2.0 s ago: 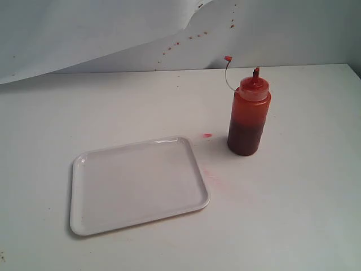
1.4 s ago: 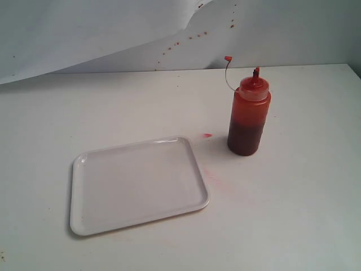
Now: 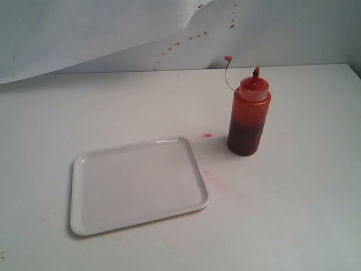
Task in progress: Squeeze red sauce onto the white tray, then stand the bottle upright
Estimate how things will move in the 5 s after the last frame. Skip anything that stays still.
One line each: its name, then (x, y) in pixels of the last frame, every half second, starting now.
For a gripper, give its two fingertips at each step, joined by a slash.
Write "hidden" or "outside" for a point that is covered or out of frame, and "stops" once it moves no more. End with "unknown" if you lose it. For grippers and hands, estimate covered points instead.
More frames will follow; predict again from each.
robot's left gripper: outside outside outside (83, 49)/(83, 49) (182, 115)/(182, 115) (209, 133)/(215, 142) (209, 126)/(230, 151) (201, 108)/(228, 131) (223, 123)/(250, 150) (238, 125)/(263, 153) (244, 125)/(269, 153)

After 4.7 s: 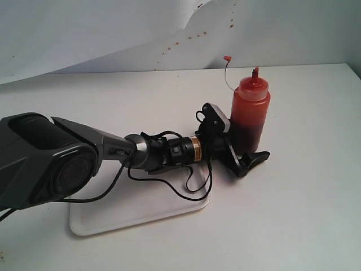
red sauce squeeze bottle: (249, 116) (249, 117) (250, 117) (254, 118) (251, 106) (195, 73) (120, 87) (70, 104) (69, 113) (73, 118) (68, 106)
robot's left gripper: (243, 126)/(268, 155) (244, 124)/(269, 153) (247, 128)/(265, 148) (250, 127)/(267, 147) (250, 114)/(266, 139) (199, 84)/(222, 114) (98, 93)/(127, 125) (62, 112)/(93, 146) (58, 118)/(87, 154) (61, 109)/(82, 147) (41, 86)/(50, 126)

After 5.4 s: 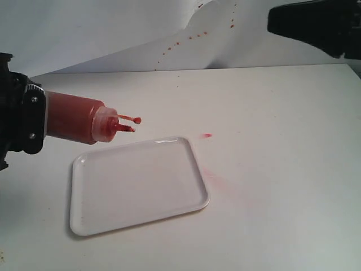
red sauce squeeze bottle: (63, 117) (62, 123) (70, 121) (69, 120) (68, 120) (67, 120) (67, 120) (68, 119) (67, 118) (66, 118) (65, 115)
robot's left gripper: (39, 85)/(38, 125) (41, 82)/(27, 118) (56, 80)/(38, 114) (54, 79)/(36, 113) (54, 80)/(35, 113) (54, 80)/(35, 113) (53, 79)/(34, 112) (53, 78)/(34, 111) (53, 78)/(34, 111) (51, 77)/(32, 111) (43, 79)/(29, 115)
robot's right gripper: (271, 21)/(271, 21) (173, 95)/(193, 60) (95, 131)/(121, 88) (66, 150)/(92, 108) (67, 145)/(86, 114) (66, 145)/(86, 114) (67, 151)/(96, 103) (71, 141)/(90, 112) (68, 143)/(91, 111) (63, 133)/(98, 86) (121, 136)/(152, 88)

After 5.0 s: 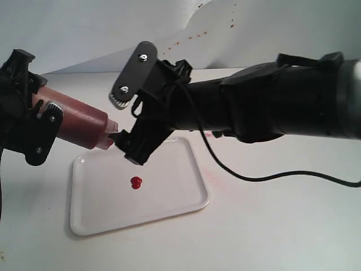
red sauce squeeze bottle: (65, 117) (65, 91) (79, 73) (85, 43) (79, 38) (100, 57) (117, 72) (124, 79) (123, 80) (133, 79) (177, 74)
robot's left gripper: (43, 79)/(29, 115) (25, 56)/(26, 99) (38, 56)/(58, 101) (69, 47)/(98, 85) (68, 51)/(97, 72) (107, 84)/(125, 104) (144, 101)/(163, 128) (144, 101)/(163, 127) (144, 102)/(164, 128) (141, 90)/(170, 129) (140, 89)/(169, 127)
robot's right gripper: (115, 137)/(146, 87) (155, 129)/(187, 99) (141, 131)/(166, 100) (138, 138)/(156, 96) (128, 99)/(147, 54) (121, 85)/(142, 40) (96, 104)/(124, 57) (98, 100)/(118, 69) (100, 99)/(121, 69) (111, 102)/(132, 72) (152, 80)/(173, 57)

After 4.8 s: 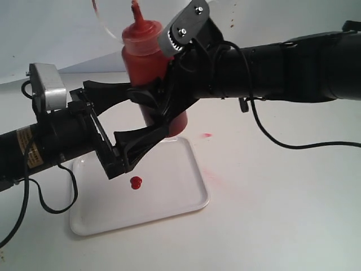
red sauce squeeze bottle: (153, 78) (225, 67) (248, 109) (248, 111) (252, 113) (248, 117) (249, 121) (250, 126) stops
robot's left gripper: (139, 90)/(169, 127) (140, 89)/(169, 127) (140, 89)/(169, 127) (140, 89)/(169, 127) (140, 89)/(169, 127) (140, 89)/(169, 127) (140, 89)/(169, 127) (140, 89)/(169, 127) (140, 89)/(169, 127) (145, 93)/(172, 137) (98, 36)/(140, 84)
robot's right gripper: (130, 94)/(152, 67) (200, 73)/(221, 55) (226, 113)/(244, 99) (227, 118)/(244, 106) (231, 120)/(249, 107) (223, 121)/(247, 103) (220, 125)/(244, 109) (220, 118)/(244, 105) (228, 55)/(258, 39) outside outside

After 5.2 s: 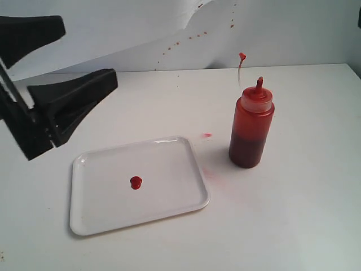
robot's left gripper: (65, 24)/(115, 75) outside outside outside outside outside outside outside outside outside outside

